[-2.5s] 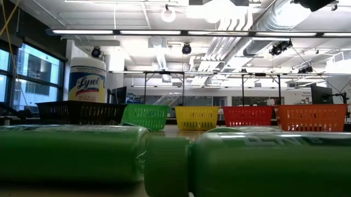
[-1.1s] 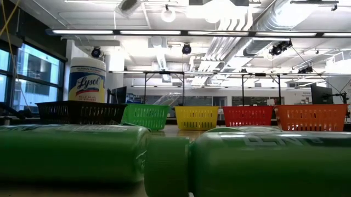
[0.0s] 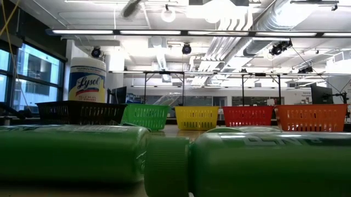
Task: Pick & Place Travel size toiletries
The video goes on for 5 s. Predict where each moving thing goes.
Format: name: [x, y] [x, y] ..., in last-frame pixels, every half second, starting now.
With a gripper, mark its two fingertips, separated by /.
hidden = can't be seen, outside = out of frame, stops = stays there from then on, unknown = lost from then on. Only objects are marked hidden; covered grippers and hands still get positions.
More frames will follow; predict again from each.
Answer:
toothbrush in clear case: [133, 5] [96, 2] [66, 15] [61, 30] [67, 30] [73, 31] [96, 50] [124, 73] [142, 90] [144, 99] [147, 102]
robot's left gripper: outside outside outside [75, 9]/[74, 9] [72, 16]/[72, 15] [83, 15]/[83, 15] [133, 28]/[133, 28] [152, 66]/[152, 66] [154, 95]/[153, 96] [154, 104]/[152, 104] [158, 100]/[155, 100]
robot's right gripper: outside outside outside [289, 40]/[289, 41] [289, 41]/[289, 41] [289, 40]/[289, 41] [289, 40]/[289, 40] [288, 49]/[288, 49] stops

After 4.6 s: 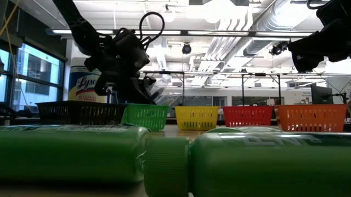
robot's left gripper: [155, 104]/[152, 104] [159, 98]/[155, 97] [156, 69]/[149, 65] [122, 21]/[121, 20] [95, 15]/[95, 15] [96, 49]/[96, 49] [96, 50]/[96, 50] [94, 50]/[94, 50] [93, 54]/[93, 54] [89, 54]/[89, 54] [85, 52]/[85, 52]

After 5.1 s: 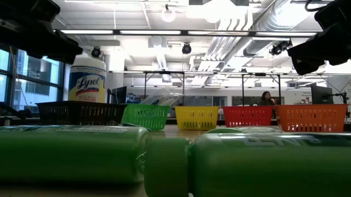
robot's left gripper: [81, 49]/[81, 49] [67, 43]/[67, 43] [67, 46]/[67, 46] [87, 21]/[87, 21] [89, 33]/[89, 33] [93, 9]/[93, 9] [99, 14]/[99, 14] [99, 28]/[99, 28] [100, 39]/[100, 39] [88, 56]/[88, 56] [117, 74]/[113, 73]
robot's right gripper: [288, 53]/[288, 53] [288, 53]/[288, 53] [288, 53]/[288, 53] [282, 45]/[282, 45] [283, 49]/[283, 49] [285, 42]/[285, 42] [280, 45]/[280, 45] [275, 51]/[275, 51] [274, 44]/[274, 44] [272, 56]/[272, 56] [268, 60]/[268, 60]

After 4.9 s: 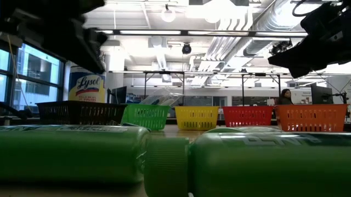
black razor: [137, 130] [137, 130] [137, 130] hidden [133, 10] [110, 35] [97, 78] hidden hidden hidden hidden
robot's left gripper: [106, 72]/[104, 72] [160, 94]/[140, 94] [155, 147]/[132, 152] [158, 153]/[155, 154] [169, 48]/[167, 48] [111, 4]/[109, 4] [113, 71]/[112, 71] [108, 102]/[107, 102] [102, 109]/[102, 109] [99, 111]/[98, 112] [97, 113]/[96, 113]

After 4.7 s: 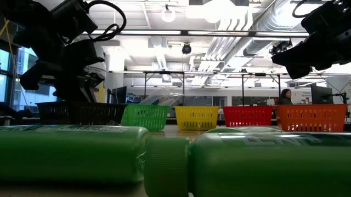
robot's left gripper: [97, 113]/[96, 113] [98, 113]/[95, 113] [106, 86]/[100, 84] [109, 28]/[108, 28] [88, 47]/[88, 47] [87, 59]/[87, 59] [87, 61]/[87, 61] [87, 64]/[87, 64] stops

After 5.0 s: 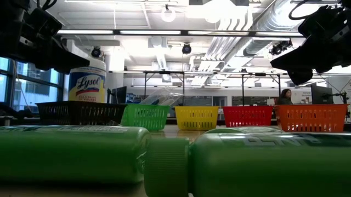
robot's left gripper: [86, 66]/[86, 66] [86, 68]/[86, 68] [86, 69]/[86, 69] [85, 70]/[85, 70] [85, 70]/[85, 70] [84, 70]/[84, 70] [79, 70]/[79, 70] [77, 70]/[77, 70] [76, 69]/[76, 69] stops
robot's right gripper: [271, 63]/[271, 63] [271, 63]/[271, 63] [276, 64]/[276, 64] [258, 63]/[258, 63] [254, 70]/[254, 70] [244, 85]/[244, 85] [217, 73]/[219, 80] [213, 82]/[225, 93] [218, 101]/[234, 108] [216, 99]/[231, 106] [220, 101]/[234, 107]

